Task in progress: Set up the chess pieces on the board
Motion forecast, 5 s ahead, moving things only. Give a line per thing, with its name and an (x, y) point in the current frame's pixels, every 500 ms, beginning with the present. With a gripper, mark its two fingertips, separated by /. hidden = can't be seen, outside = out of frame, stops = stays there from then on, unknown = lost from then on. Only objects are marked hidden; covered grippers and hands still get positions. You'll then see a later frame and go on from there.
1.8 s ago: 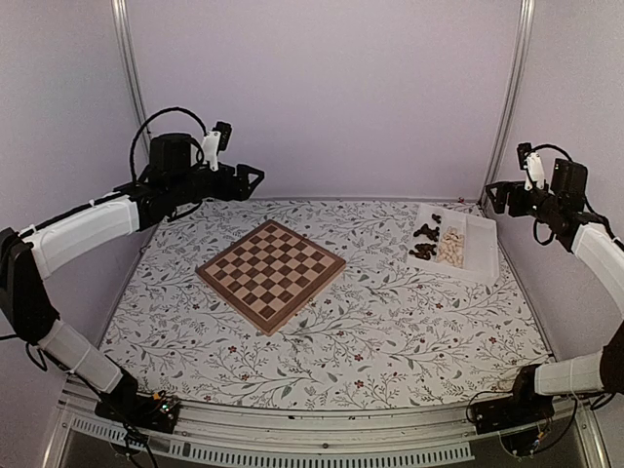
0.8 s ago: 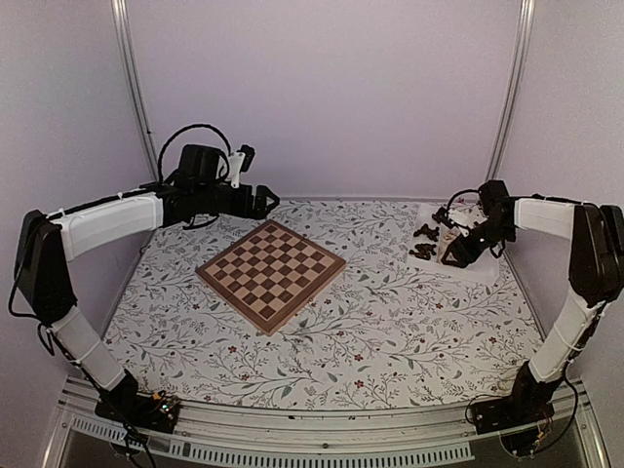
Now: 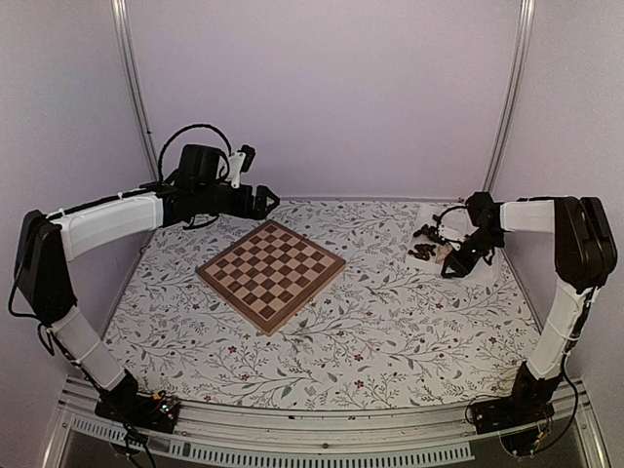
wooden chessboard: (271, 275) (271, 275) (271, 275) (271, 275) (277, 284) (292, 304) (297, 322) (298, 330) (298, 330) (299, 329) (304, 326)
white tray of chess pieces: (453, 245) (456, 264) (465, 280) stops
white pawn: (445, 254) (449, 275) (457, 293) hidden hidden hidden hidden (457, 293) stops
robot's left gripper: (251, 197)/(280, 201) (252, 197)/(281, 202) (249, 209)/(278, 215) (236, 223)/(263, 220) (252, 236)/(276, 235) (287, 256)/(306, 261) (316, 275)/(332, 285) (275, 222)/(302, 231) (219, 313)/(252, 311) (224, 329)/(256, 324) (247, 314)/(275, 310)
robot's right gripper: (443, 276)/(449, 268) (453, 298)/(455, 294) (468, 323)/(471, 311) (454, 293)/(457, 272) (447, 295)/(449, 276) (444, 297)/(446, 279) (441, 293)/(445, 278) (439, 265)/(448, 254) (438, 266)/(447, 257) (439, 267)/(448, 259) (442, 268)/(452, 259)

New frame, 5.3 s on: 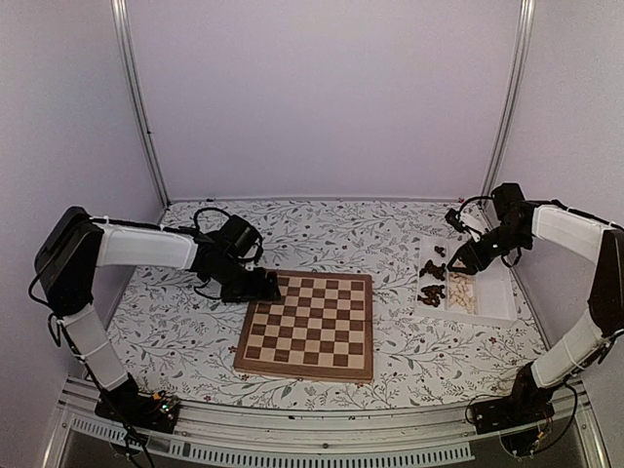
white pawn: (456, 266) (456, 266) (456, 266) (456, 266) (456, 266) (456, 266) (456, 266) (458, 262) (443, 263) (388, 304) (365, 336)
robot's left gripper: (249, 300)/(280, 298) (269, 226)/(300, 230) (289, 245)/(315, 252) (301, 253)/(327, 261) (301, 254)/(327, 262) (299, 258)/(325, 266) (297, 262)/(323, 270) (293, 259)/(319, 267) (291, 259)/(318, 266) (280, 258)/(307, 266) (275, 258)/(302, 266)
robot's right gripper: (449, 269)/(459, 259) (458, 269)/(469, 258) (467, 244)/(479, 238) (462, 249)/(469, 245) (458, 254)/(464, 252) (455, 260)/(460, 258) (454, 263)/(457, 262) (455, 263)/(456, 262) (453, 243)/(454, 242) (392, 291)/(393, 289) (366, 340)/(365, 337)

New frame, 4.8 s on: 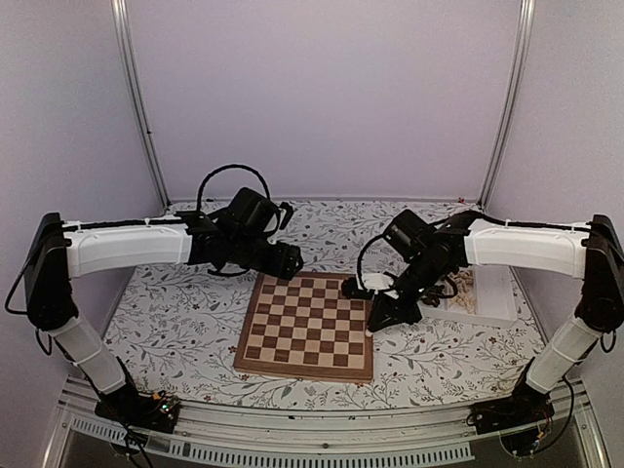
white pawn: (369, 332) (362, 340) (357, 345) stops
robot's left gripper: (275, 258)/(303, 265) (273, 259)/(301, 267) (271, 259)/(298, 266) (271, 259)/(299, 266) (287, 255)/(313, 264) (304, 270)/(327, 281) (305, 270)/(328, 282) stops
robot's right gripper: (371, 329)/(370, 326) (362, 341)/(361, 339) (357, 345)/(357, 342) (356, 346)/(354, 332) (428, 244)/(432, 237) (461, 272)/(465, 268) (470, 287)/(473, 283) (469, 293)/(471, 288) (473, 299)/(475, 293) (472, 301)/(474, 294) (472, 304)/(474, 296)

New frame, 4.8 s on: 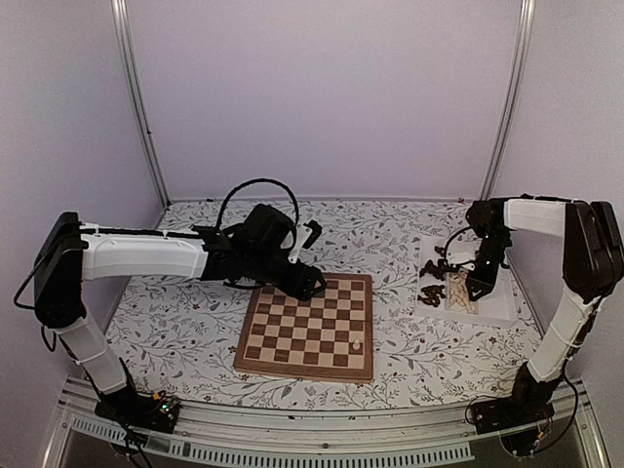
white pawn: (472, 300) (473, 302) (473, 302) (474, 302) (475, 299) hidden hidden (339, 337) stops
robot's left gripper: (303, 274)/(326, 287) (303, 274)/(326, 287) (302, 277)/(325, 289) (302, 277)/(325, 289) (301, 273)/(324, 286) (274, 266)/(300, 277) (236, 259)/(263, 264) (234, 261)/(261, 267) (286, 289)/(303, 300) (335, 317)/(347, 330) (338, 330)/(346, 339)
robot's right gripper: (472, 300)/(474, 292) (472, 303)/(474, 297) (475, 300)/(476, 296) (475, 300)/(476, 297) (471, 278)/(471, 276) (389, 271)/(389, 268) (341, 332)/(340, 329) (338, 344)/(335, 332) (399, 272)/(400, 261) (435, 282)/(440, 275) (433, 276)/(438, 268)

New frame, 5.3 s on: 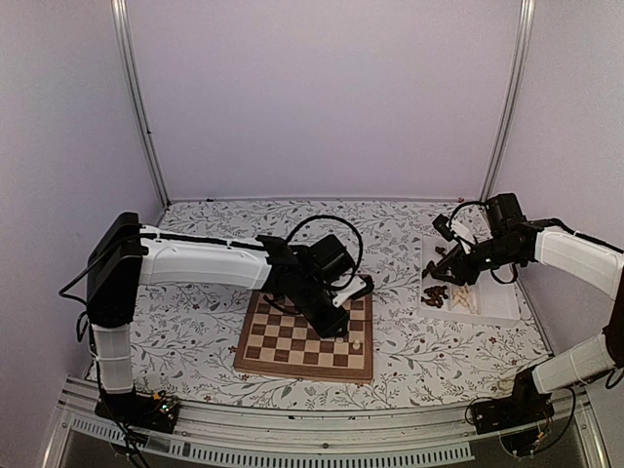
robot's left gripper: (341, 331)/(346, 337) (340, 336)/(345, 342) (343, 341)/(345, 344) (332, 345)/(334, 347) (329, 345)/(331, 347) (329, 345)/(330, 347) (338, 345)/(340, 347) (341, 344)/(347, 353) (337, 301)/(351, 321) (351, 280)/(367, 296) (353, 280)/(369, 295)
robot's right gripper: (433, 275)/(438, 267) (432, 275)/(438, 267) (432, 276)/(438, 268) (431, 277)/(436, 269) (431, 277)/(436, 269) (430, 278)/(435, 270) (430, 278)/(435, 270) (430, 278)/(435, 270) (452, 249)/(458, 242) (471, 283)/(475, 277) (468, 297)/(471, 291)

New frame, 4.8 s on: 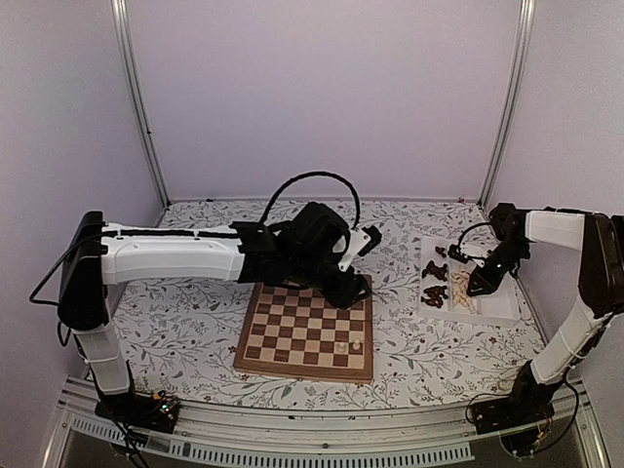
white pawn: (459, 294) (459, 294) (458, 291) (444, 281) (424, 277) (415, 280) (414, 281) hidden hidden (326, 343) (328, 345)
robot's left gripper: (354, 278)/(370, 293) (353, 279)/(369, 294) (354, 280)/(370, 294) (379, 276)/(394, 286) (401, 272)/(414, 281) (407, 274)/(418, 283) (412, 276)/(420, 281) (412, 279)/(414, 280) (346, 292)/(348, 294) (327, 328)/(329, 330) (331, 340)/(333, 341)
robot's right gripper: (469, 294)/(472, 289) (463, 299)/(465, 294) (460, 296)/(461, 294) (456, 281)/(457, 279) (422, 282)/(422, 280) (417, 288)/(417, 285) (416, 289)/(417, 286) (416, 291)/(416, 285) (429, 292)/(432, 284) stops

